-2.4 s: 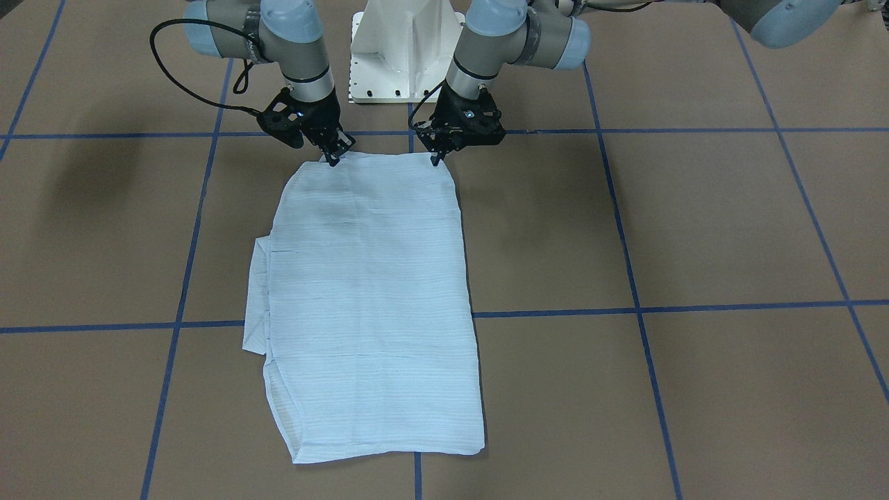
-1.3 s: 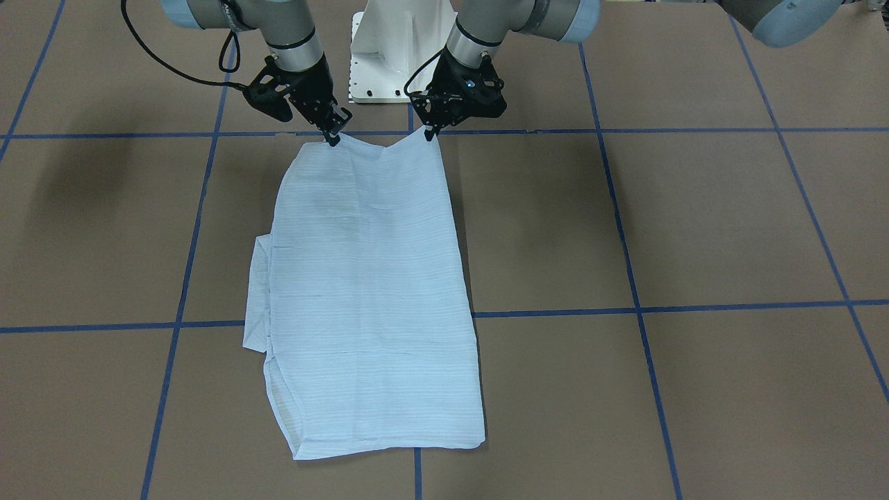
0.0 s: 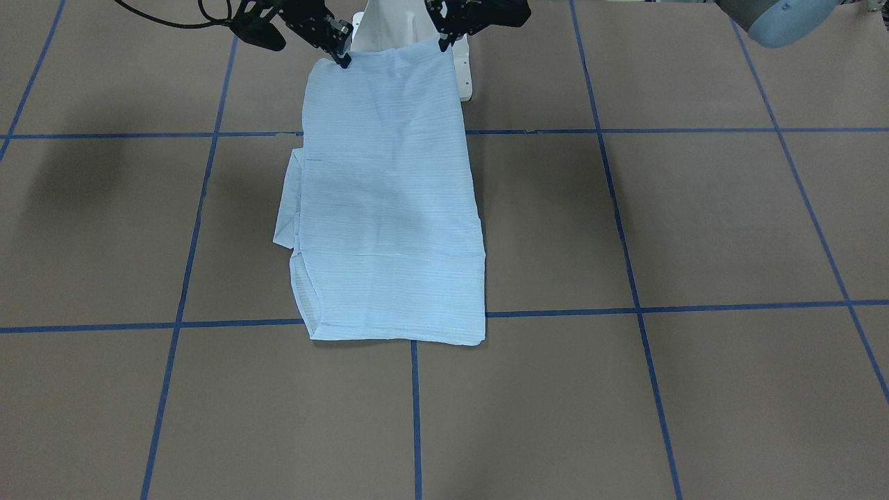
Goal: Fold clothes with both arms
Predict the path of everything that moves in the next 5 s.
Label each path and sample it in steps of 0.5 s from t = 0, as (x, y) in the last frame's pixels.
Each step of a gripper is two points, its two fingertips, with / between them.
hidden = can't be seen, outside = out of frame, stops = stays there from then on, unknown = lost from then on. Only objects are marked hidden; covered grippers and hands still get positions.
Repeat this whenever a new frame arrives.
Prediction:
light blue shirt: (388, 203) (388, 217) (388, 242) (388, 250) (388, 258) stops
robot's left gripper: (444, 51)/(444, 51) (454, 93)/(454, 93) (460, 157)/(459, 157) (462, 201)/(461, 201) (455, 231)/(455, 231) (464, 267)/(463, 267) (461, 286)/(460, 287) (462, 294)/(462, 294) (464, 296)/(464, 296) (480, 301)/(457, 306) (540, 319)/(492, 334)
robot's right gripper: (347, 66)/(347, 66) (344, 113)/(344, 113) (342, 159)/(342, 158) (333, 201)/(333, 200) (342, 234)/(341, 234) (340, 264)/(340, 264) (344, 282)/(344, 282) (341, 298)/(341, 297) (337, 303)/(336, 302) (339, 313)/(323, 303) (365, 309)/(321, 286)

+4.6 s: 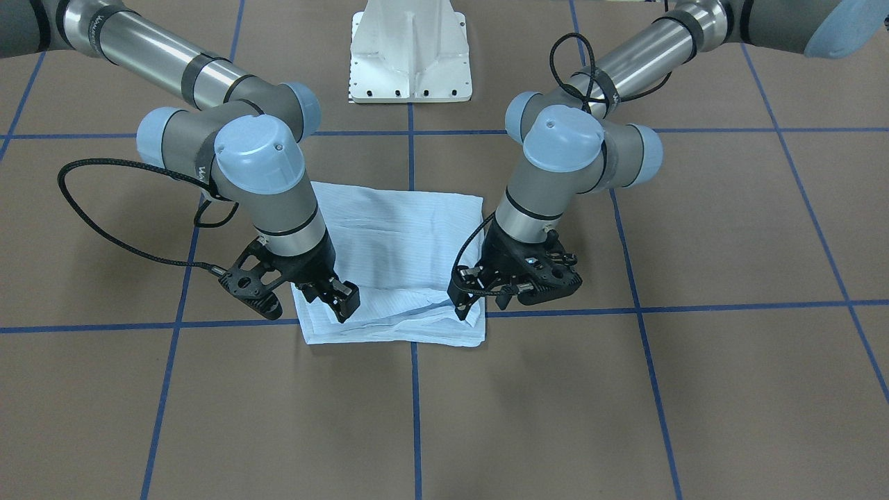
robot's left gripper: (494, 306)/(460, 314) (559, 324)/(510, 339) (654, 333)/(602, 344) (676, 334)/(623, 345) (680, 334)/(628, 345) (681, 332)/(629, 344) (694, 335)/(640, 343) (800, 325)/(737, 320) outside outside outside
robot's right gripper: (343, 317)/(317, 301) (378, 298)/(333, 278) (417, 265)/(369, 260) (437, 280)/(388, 280) (441, 307)/(391, 307) (434, 335)/(381, 335) (415, 357)/(356, 359) (247, 350)/(174, 358) (7, 309)/outside outside outside

